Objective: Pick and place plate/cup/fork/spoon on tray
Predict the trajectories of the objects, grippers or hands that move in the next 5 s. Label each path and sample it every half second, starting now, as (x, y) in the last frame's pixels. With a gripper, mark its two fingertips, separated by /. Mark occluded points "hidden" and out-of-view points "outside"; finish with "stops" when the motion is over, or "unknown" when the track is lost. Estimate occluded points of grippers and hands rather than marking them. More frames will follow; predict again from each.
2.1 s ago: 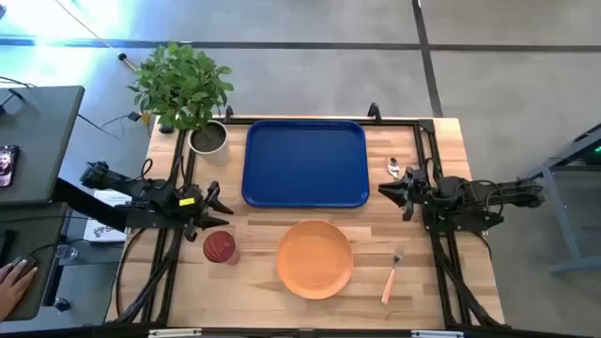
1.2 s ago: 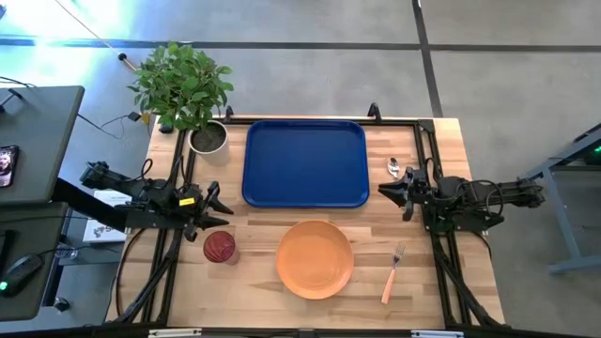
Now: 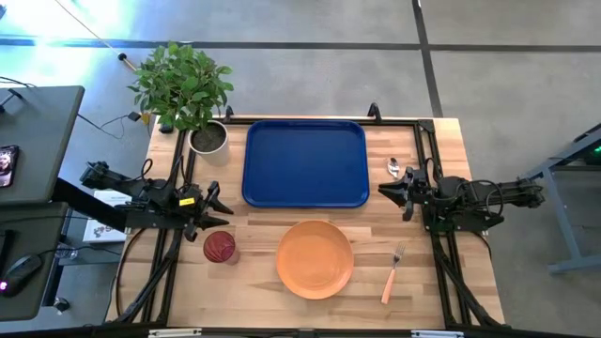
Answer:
robot's left gripper: (233, 215)/(229, 224) (233, 212)/(230, 220) (227, 193)/(222, 198) (212, 173)/(206, 179) (210, 170)/(207, 177) (222, 191)/(222, 198) (222, 221)/(222, 227) (222, 220)/(223, 227) (221, 225)/(221, 233) stops

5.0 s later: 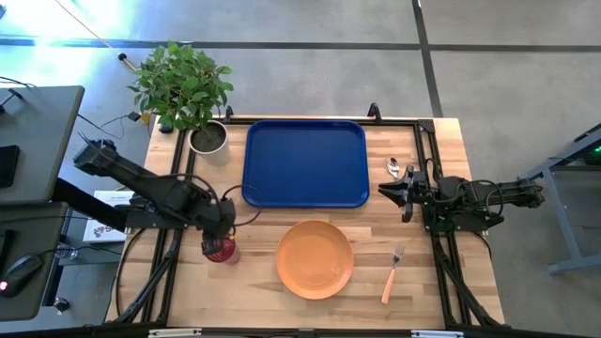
red translucent cup: (222, 248) (223, 245) (232, 241) (261, 198) (274, 141) (275, 122) (273, 120) (271, 124) (268, 128) stops
robot's left gripper: (220, 225)/(221, 233) (221, 229)/(221, 230) (226, 229)/(226, 229) (248, 190)/(248, 190) (256, 127)/(256, 128) (258, 118)/(258, 118) (260, 118)/(260, 118) (255, 128)/(255, 128) stops

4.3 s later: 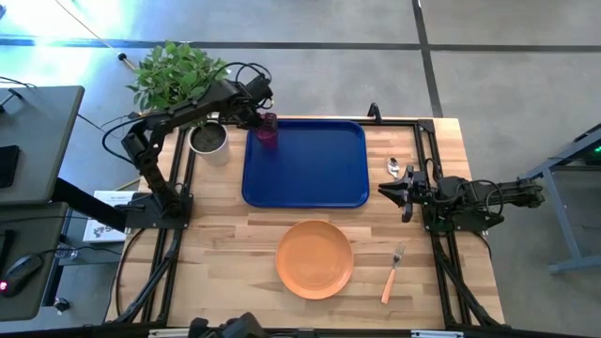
robot's left gripper: (253, 128)/(253, 128) (254, 129)/(254, 129) (253, 129)/(256, 129) (252, 128)/(257, 128) (254, 120)/(260, 121) (254, 114)/(260, 115) (270, 114)/(275, 116) (290, 133)/(294, 137) (287, 152)/(290, 157) (284, 172)/(286, 178) (275, 183)/(277, 188)
robot's right gripper: (379, 189)/(379, 186) (379, 189)/(379, 186) (379, 189)/(379, 186) (379, 189)/(379, 186) (379, 189)/(379, 186) (379, 189)/(379, 186) (379, 188)/(379, 185) (380, 186)/(380, 183) (398, 169)/(397, 167) (389, 168)/(389, 166) (361, 205)/(362, 204)

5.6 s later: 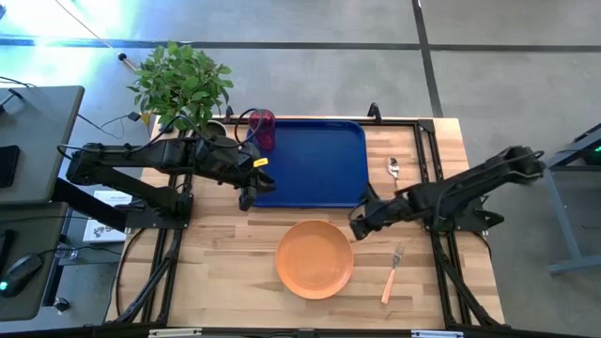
orange plate: (315, 259) (315, 259) (315, 259) (315, 259) (315, 259) (309, 252) (303, 220) (306, 177) (311, 164) (307, 169) (305, 170)
robot's left gripper: (275, 182)/(276, 188) (275, 182)/(276, 188) (275, 182)/(276, 188) (275, 179)/(276, 184) (275, 179)/(276, 184) (276, 178)/(278, 183) (277, 177)/(278, 183) (277, 177)/(278, 183) (276, 171)/(278, 177) stops
robot's right gripper: (352, 227)/(354, 226) (348, 234)/(350, 233) (343, 236)/(349, 232) (343, 238)/(349, 234) (344, 239)/(344, 239) (337, 239)/(337, 239) (332, 209)/(332, 209) (339, 170)/(339, 170) (343, 154)/(343, 154) (336, 162)/(336, 162) (333, 164)/(333, 164)

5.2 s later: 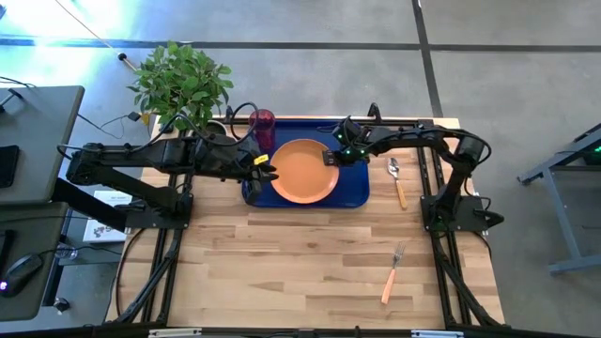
robot's right gripper: (334, 165)/(334, 165) (334, 164)/(334, 164) (332, 163)/(336, 163) (332, 160)/(336, 159) (331, 153)/(335, 152) (337, 145)/(341, 143) (365, 152)/(369, 149) (395, 164)/(400, 162) (401, 176)/(407, 175) (395, 182)/(404, 180) (396, 185)/(404, 183)

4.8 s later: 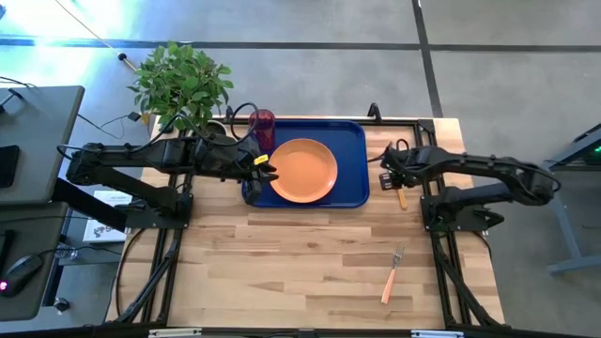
spoon with orange handle: (397, 182) (397, 182) (397, 182) (389, 172) (382, 161) (368, 150) (362, 144) (355, 150) (347, 164) (344, 170) (343, 172)
robot's right gripper: (397, 183)/(405, 182) (395, 186)/(403, 184) (396, 188)/(400, 187) (395, 183)/(396, 182) (384, 172)/(385, 173) (364, 147)/(364, 148) (359, 140)/(359, 140) (350, 150)/(351, 150) (345, 167)/(346, 167) (343, 173)/(344, 173) (341, 173)/(342, 173)

